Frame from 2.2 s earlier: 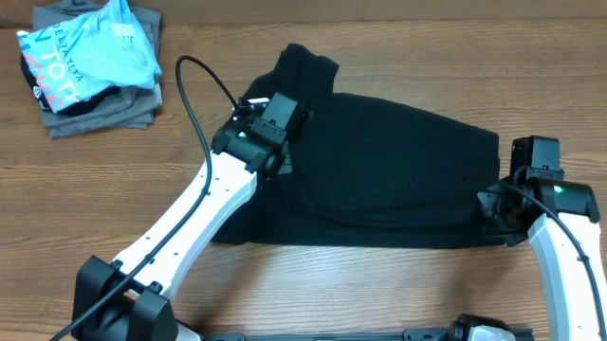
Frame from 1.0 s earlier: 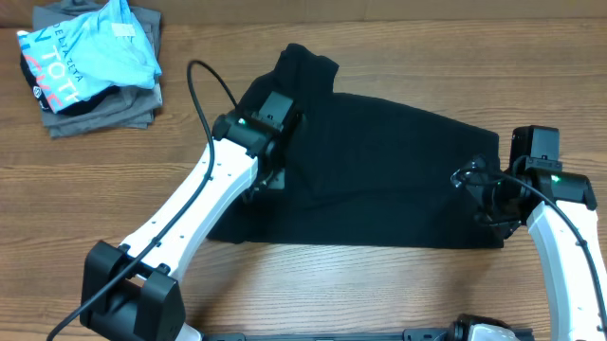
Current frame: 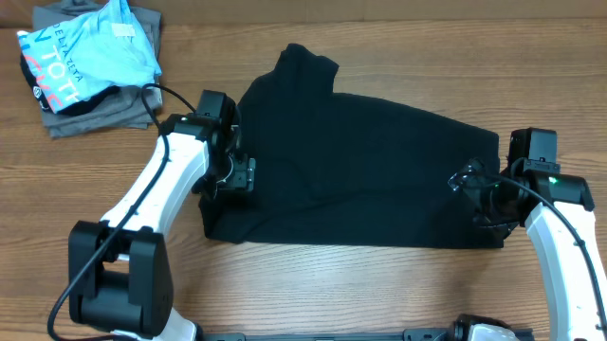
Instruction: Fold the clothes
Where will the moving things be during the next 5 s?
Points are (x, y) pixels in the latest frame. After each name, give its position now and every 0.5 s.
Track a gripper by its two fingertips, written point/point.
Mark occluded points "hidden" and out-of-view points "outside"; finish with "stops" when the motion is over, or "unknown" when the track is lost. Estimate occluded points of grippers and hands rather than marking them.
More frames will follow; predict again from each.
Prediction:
robot's left gripper: (215, 188)/(249, 186) (230, 198)/(254, 197) (244, 185)/(246, 185) (235, 171)/(252, 172) (219, 199)/(252, 198) (237, 199)/(257, 198) (249, 184)/(249, 184) (233, 173)/(233, 173) (195, 173)/(235, 167) (241, 178)/(241, 178) (246, 200)/(248, 200)
robot's right gripper: (452, 183)/(484, 216) (452, 181)/(484, 213) (452, 180)/(484, 213) (452, 180)/(484, 213) (452, 180)/(484, 212) (452, 180)/(484, 212) (452, 181)/(484, 213) (453, 181)/(486, 213) (454, 180)/(486, 210) (445, 214)/(452, 221) (441, 224)/(446, 230)

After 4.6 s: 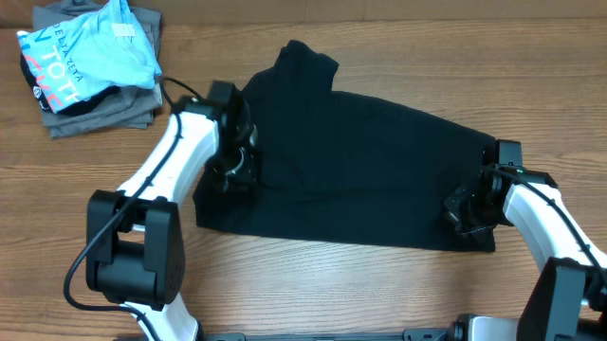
robot's left gripper: (249, 188)/(249, 188) (240, 201)/(243, 201) (206, 213)/(212, 210) (201, 224)/(203, 223) (190, 149)/(233, 133) (225, 51)/(268, 48) (259, 63)/(295, 66) (266, 66)/(290, 68) (277, 65)/(277, 65) (276, 70)/(276, 70) (276, 71)/(276, 71)
robot's right gripper: (443, 217)/(449, 223) (441, 229)/(446, 235) (451, 239)/(451, 240) (476, 250)/(476, 250) (486, 140)/(510, 180) (450, 149)/(483, 180) (443, 163)/(479, 191) (444, 156)/(480, 185) (471, 116)/(505, 146) (472, 107)/(506, 132) (467, 125)/(492, 142)

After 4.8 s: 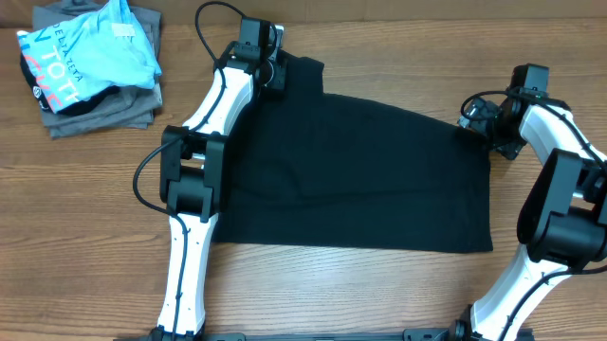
black t-shirt: (334, 169) (334, 169) (334, 169) (336, 172) (338, 176) (337, 186) (336, 195) (335, 201) (334, 205) stops
robot's left gripper: (276, 71)/(276, 71) (275, 71)/(277, 72) (276, 71)/(276, 71) (264, 64)/(264, 64) (256, 80)/(257, 80) (245, 109)/(245, 109) (238, 142)/(239, 142) (235, 163)/(236, 163) (234, 178)/(234, 178) (220, 196)/(240, 198) (214, 178)/(245, 180)
robot's right gripper: (464, 123)/(496, 145) (474, 131)/(484, 138) (480, 136)/(480, 136) (495, 139)/(495, 139) (493, 143)/(493, 143) (499, 148)/(499, 148) (494, 168)/(494, 168) (496, 179)/(496, 179) (506, 185)/(506, 185) (496, 182)/(522, 209) (482, 169)/(517, 202)

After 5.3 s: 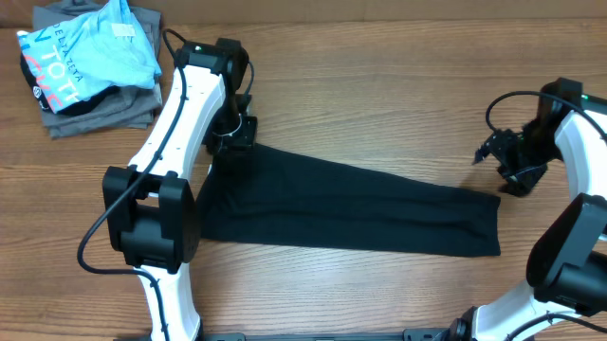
black t-shirt: (334, 207) (334, 207) (333, 207) (327, 207) (314, 210) stops
robot's left gripper: (233, 160)/(242, 160) (248, 183)/(248, 183) (242, 209)/(242, 209) (209, 209)/(209, 209) (171, 210)/(171, 210) (167, 165)/(185, 159) (227, 177)/(273, 179) (240, 186)/(285, 190) stops
robot's right gripper: (472, 166)/(497, 188) (435, 187)/(444, 193) (434, 212)/(434, 212) (435, 212)/(435, 212) (466, 197)/(466, 197) (482, 168)/(514, 193) (483, 160)/(528, 191) (460, 184)/(498, 214) (448, 203)/(484, 230) (441, 214)/(473, 236) (439, 219)/(470, 241)

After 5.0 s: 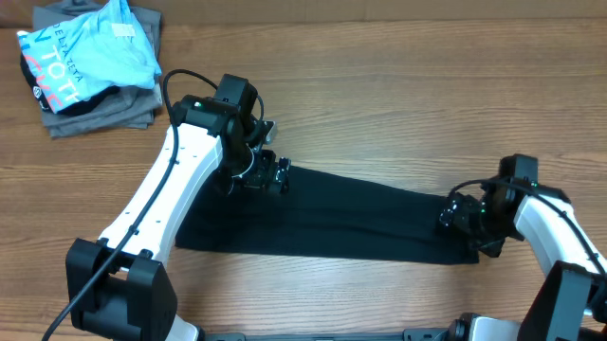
black t-shirt: (311, 211) (311, 211) (311, 211) (312, 211) (313, 211) (318, 213) (316, 212) (303, 210) (292, 208) (283, 208) (279, 207)
robot's right gripper: (439, 221)/(471, 242) (444, 225)/(469, 242) (446, 208)/(484, 233) (453, 213)/(493, 238) (453, 225)/(465, 234) (461, 233)/(462, 234) (467, 226)/(469, 227) (423, 218)/(424, 219) (389, 212)/(391, 212) (349, 204)/(350, 204) (327, 206)/(328, 206)

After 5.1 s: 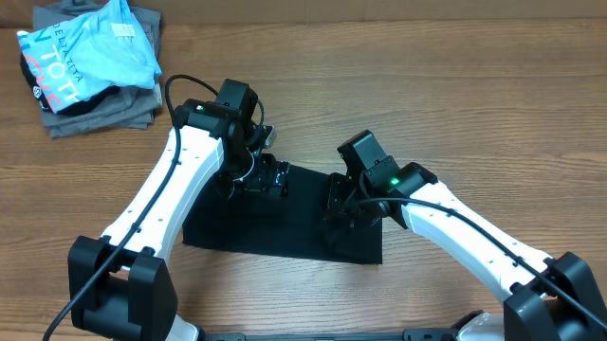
black t-shirt: (279, 207) (278, 207) (278, 207) (278, 207) (278, 207) (278, 207) (278, 207) (319, 199) (361, 190) stops
robot's left gripper: (240, 189)/(284, 192) (238, 195)/(283, 198) (238, 195)/(283, 197) (221, 196)/(267, 192) (220, 198)/(266, 194) (220, 199)/(266, 196) (220, 200)/(266, 197) (221, 195)/(267, 192) (226, 177)/(271, 175) (256, 165)/(293, 168) (266, 172)/(300, 175)
robot's right gripper: (326, 205)/(327, 205) (307, 200)/(330, 206) (323, 198)/(323, 198) (302, 226)/(302, 226) (317, 228)/(324, 229) (350, 214)/(360, 216) (361, 224)/(363, 224) (398, 208)/(398, 208) (443, 193)/(451, 199) (426, 181)/(453, 198) (445, 195)/(492, 212)

